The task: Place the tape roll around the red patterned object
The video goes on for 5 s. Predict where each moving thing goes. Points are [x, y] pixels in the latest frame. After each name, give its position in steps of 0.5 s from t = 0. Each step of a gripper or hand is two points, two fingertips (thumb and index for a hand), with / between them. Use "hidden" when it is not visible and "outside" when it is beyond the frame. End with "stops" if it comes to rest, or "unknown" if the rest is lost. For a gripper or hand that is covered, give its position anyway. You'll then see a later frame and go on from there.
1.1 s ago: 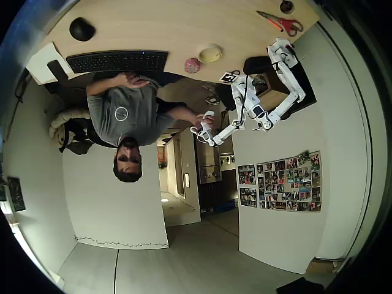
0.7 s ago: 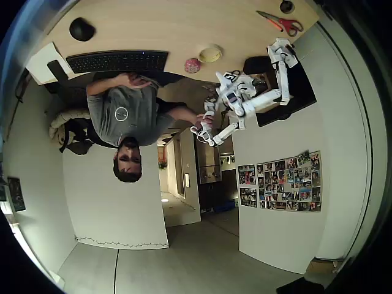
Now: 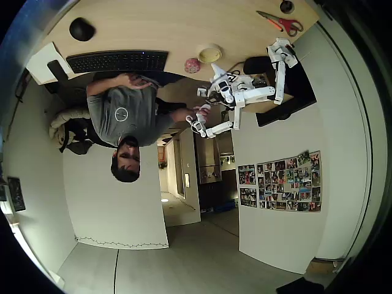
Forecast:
masking tape roll: [210, 53] [211, 53] [216, 51] [213, 61] [209, 76] [205, 79] [201, 78] [198, 74] [197, 68] [196, 70] [195, 67]
white robot gripper: [212, 64]/[214, 64] [212, 58]/[213, 59] [213, 56]/[215, 58] [213, 65]/[215, 67] [212, 78]/[214, 79] [209, 80]/[211, 82] [206, 79]/[207, 81] [203, 76]/[205, 78] [200, 70]/[202, 73] [200, 73]/[202, 75] [201, 74]/[203, 76]
hand on the right: [194, 117]/[189, 119] [192, 115]/[189, 115] [196, 117]/[194, 121] [198, 121]/[197, 126] [200, 125]/[199, 131] [199, 124]/[197, 131] [197, 123]/[195, 129] [194, 120]/[192, 126] [193, 119]/[191, 124] [193, 119]/[190, 125] [195, 122]/[192, 128]

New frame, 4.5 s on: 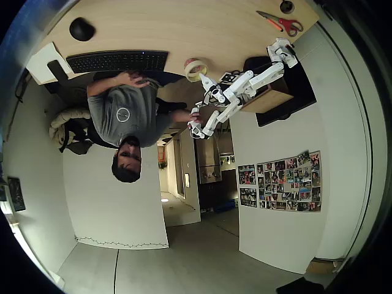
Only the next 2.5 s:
white robot gripper: [200, 73]/[202, 75] [201, 74]/[203, 76] [203, 75]/[205, 77] [212, 79]/[214, 80] [227, 75]/[229, 76] [230, 73]/[232, 74]
hand on the left: [143, 78]/[149, 83] [143, 78]/[150, 83] [143, 78]/[150, 83] [141, 79]/[148, 82] [139, 79]/[145, 79] [137, 77]/[143, 71]
hand on the right: [193, 119]/[190, 125] [195, 122]/[192, 128] [197, 125]/[193, 131] [203, 126]/[198, 133] [208, 122]/[203, 126] [208, 120]/[204, 124]

